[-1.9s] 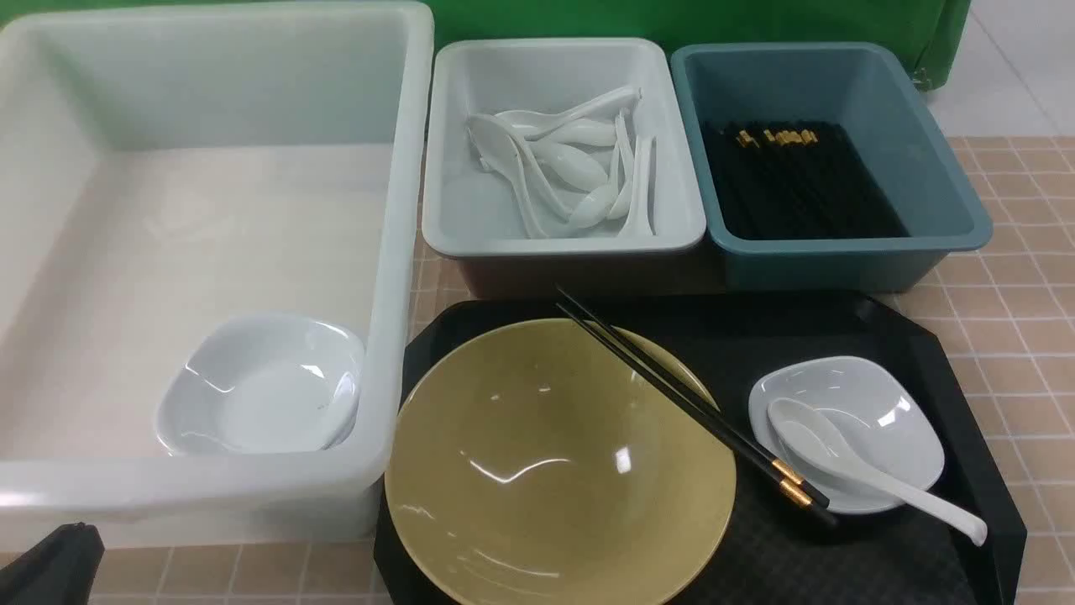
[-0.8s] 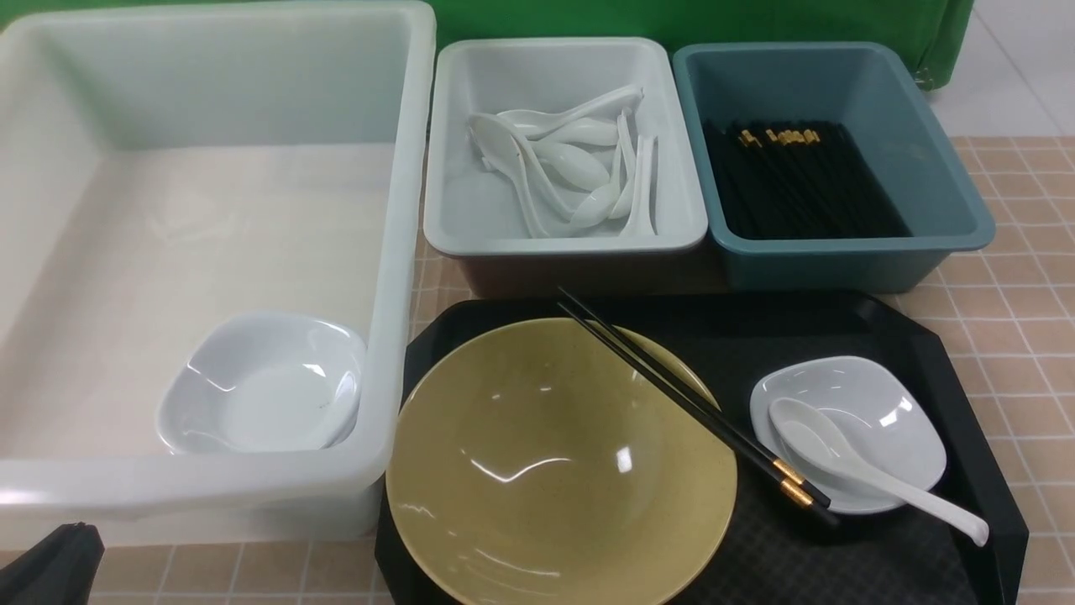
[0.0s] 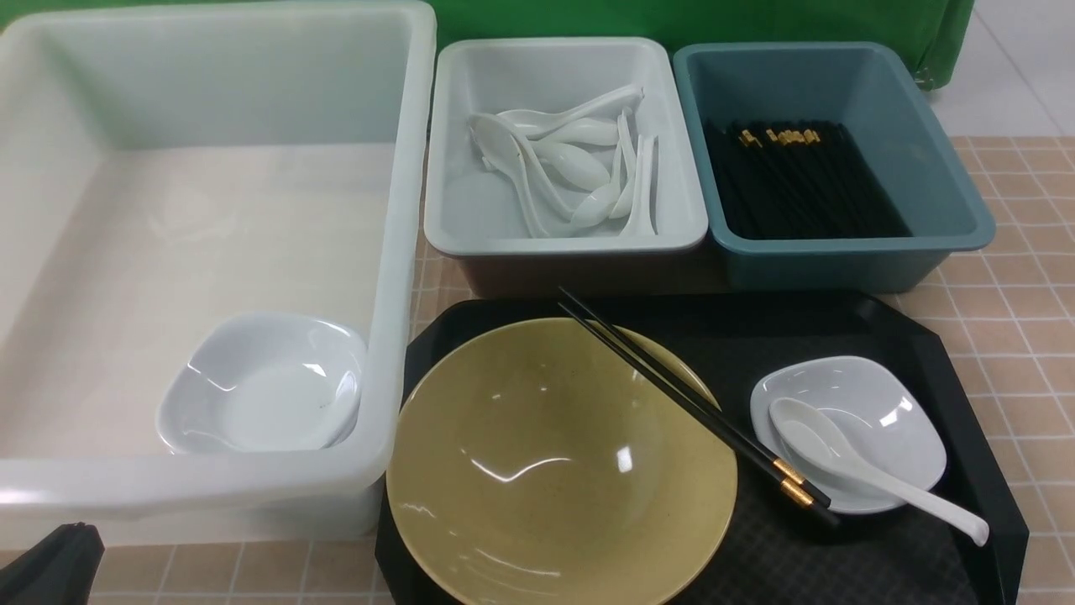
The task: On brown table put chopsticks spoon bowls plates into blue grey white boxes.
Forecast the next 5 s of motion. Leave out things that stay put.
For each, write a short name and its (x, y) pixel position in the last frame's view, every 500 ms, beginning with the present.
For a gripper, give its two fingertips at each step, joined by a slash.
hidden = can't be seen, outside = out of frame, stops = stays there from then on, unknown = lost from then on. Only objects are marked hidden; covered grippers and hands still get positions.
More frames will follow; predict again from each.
pair of black chopsticks: (697, 407) (697, 407) (697, 407) (697, 407) (697, 407) (697, 407) (697, 407) (698, 408) (720, 364) (810, 128) (831, 119)
robot's left gripper: (91, 542)/(91, 542) (96, 511)/(96, 511) (108, 483)/(108, 483) (84, 362)/(84, 362) (261, 354)/(261, 354) (437, 352)/(437, 352) (438, 367)/(438, 367) (438, 364)/(438, 364) (438, 364)/(438, 364) (541, 239)/(541, 239) (609, 126)/(609, 126)
robot's right gripper: outside outside outside outside (987, 398)/(990, 393) (730, 365)/(743, 342) (645, 407)/(684, 347) (646, 416)/(677, 372) (656, 390)/(668, 375) (768, 83)/(786, 71) (827, 73)/(848, 70)

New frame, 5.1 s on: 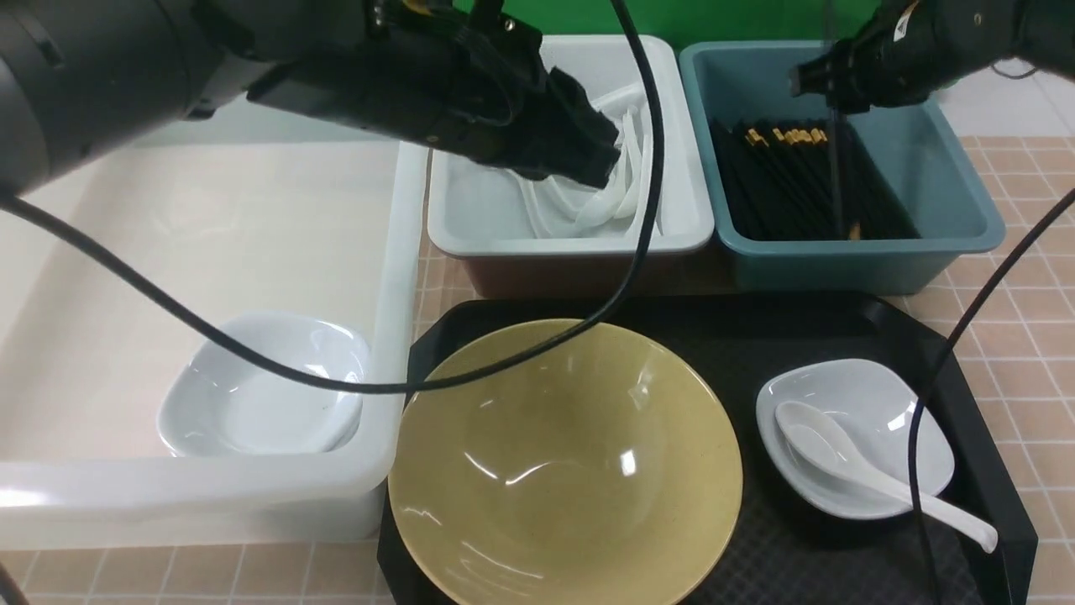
pair of black chopsticks: (835, 118) (810, 185) stops
white soup spoon: (860, 464) (860, 464) (860, 464) (860, 464) (875, 464) (868, 471) (868, 460) (868, 460) (862, 465) (853, 472) (753, 302)
robot's left gripper: (605, 142)/(606, 142) (576, 194)/(576, 195) (579, 276)/(579, 276) (583, 272)/(584, 272) (584, 272)/(584, 272) (483, 252)/(483, 252) (354, 188)/(354, 188) (403, 205)/(403, 205) stops
robot's right gripper: (831, 98)/(864, 93) (872, 202)/(933, 173) (858, 514)/(902, 468) (842, 482)/(891, 442) (852, 485)/(890, 458) (852, 409)/(858, 405) (796, 188)/(800, 186) (873, 464)/(886, 458) (821, 492)/(894, 464) (817, 470)/(860, 450) (695, 129)/(739, 112)

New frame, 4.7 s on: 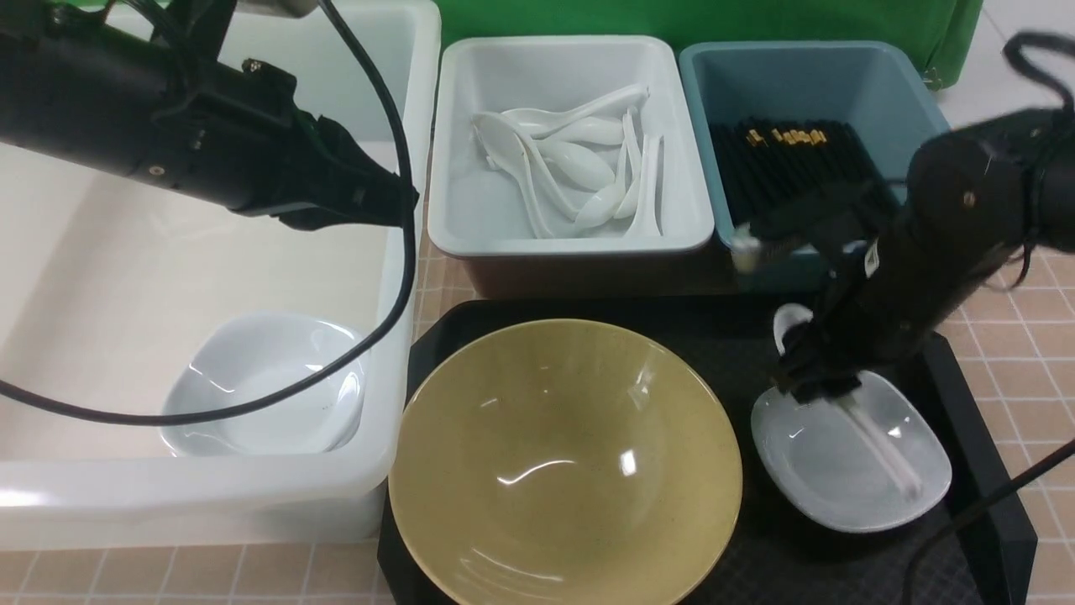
white soup spoon: (836, 392) (681, 224) (606, 147) (618, 166) stops
large yellow bowl: (563, 464) (563, 464) (563, 464) (563, 464) (525, 430) (381, 304) (238, 178) (148, 160) (119, 261) (96, 290) (94, 292)
robot's left gripper: (410, 207)/(410, 208) (409, 204)/(409, 204) (432, 177)/(432, 177) (524, 271)/(539, 286) (554, 339)/(588, 372) (567, 361)/(568, 362) (320, 58)/(321, 58) outside outside/(13, 248) outside (496, 194)/(496, 194)
robot's right gripper: (798, 396)/(839, 373) (608, 25)/(652, 12) (611, 26)/outside (765, 120)/(769, 116) (829, 238)/(832, 234) (808, 193)/(811, 189) (510, 24)/(513, 16) (424, 97)/(426, 89) (436, 120)/(438, 113) (562, 102)/(565, 95) (814, 219)/(819, 214)

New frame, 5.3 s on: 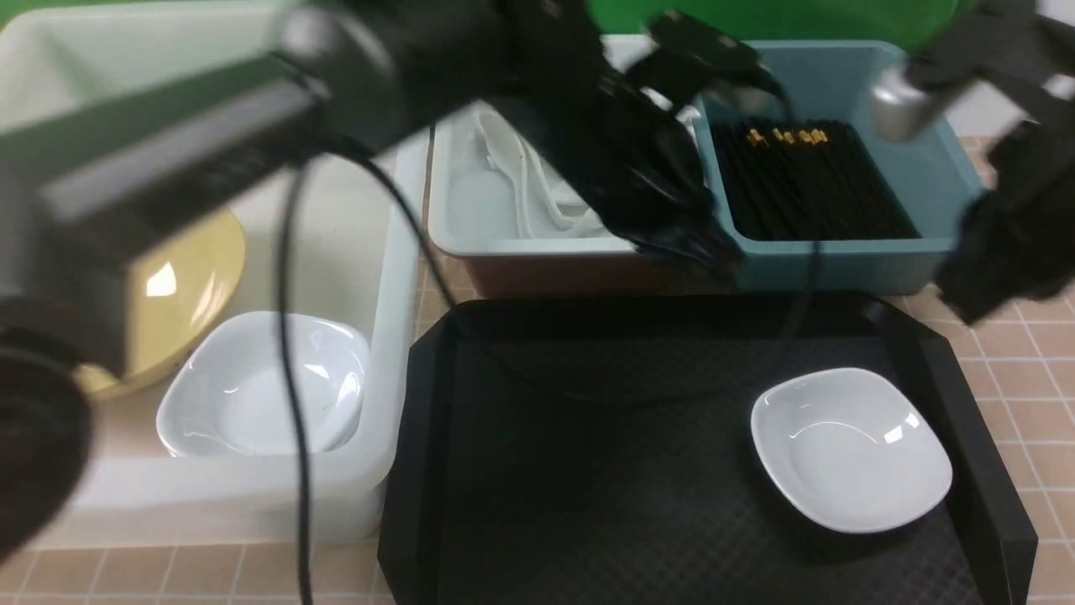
small white dish: (852, 450) (852, 450) (810, 397) (675, 315) (492, 308) (310, 301) (210, 306) (255, 363) (259, 376) stops
robot's left gripper: (702, 255)/(707, 259) (738, 368)/(786, 399) (791, 423)/(799, 429) (553, 135)/(554, 135) (211, 277)/(212, 277) (209, 288)/(213, 289) (141, 276)/(142, 276) (180, 319)/(203, 323) (99, 231)/(170, 240) outside outside
robot's right gripper: (946, 289)/(953, 284) (1065, 373)/(1073, 366) (1047, 340)/(1056, 332) (852, 230)/(858, 220) (487, 271)/(492, 259) (468, 301)/(472, 288) (401, 333)/(403, 316) (400, 333)/(403, 315) (494, 236)/(499, 217) (759, 195)/(768, 173) (975, 311)/(986, 284)

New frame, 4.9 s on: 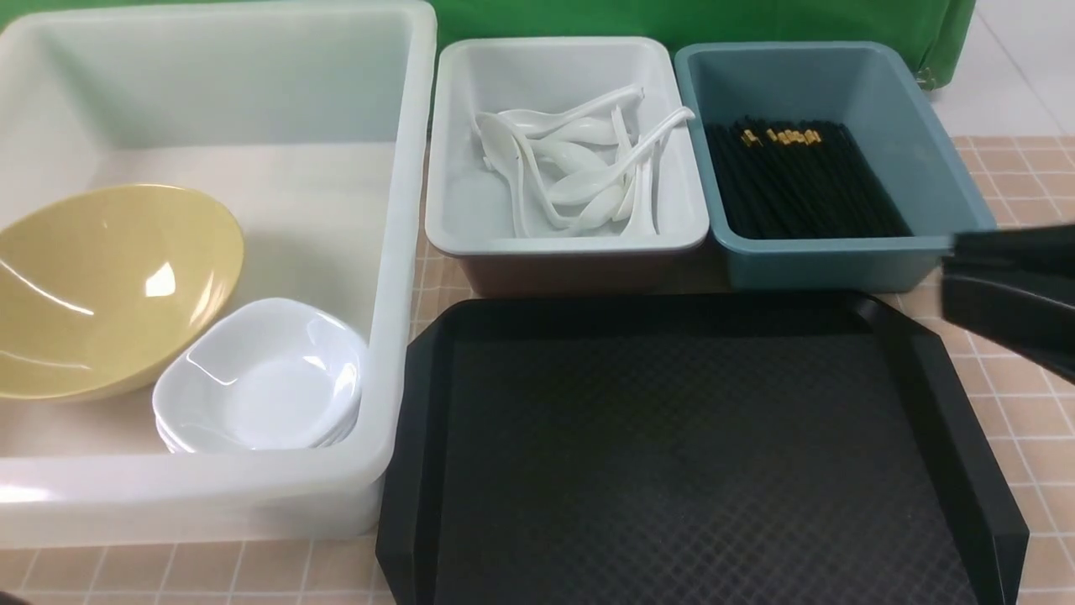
robot's left gripper: outside outside outside outside outside outside outside outside outside (36, 503)/(36, 503) (71, 542)/(71, 542)
robot's right gripper: (937, 297)/(949, 271) (995, 357)/(1006, 326) (993, 366)/(1005, 334) outside outside outside stops

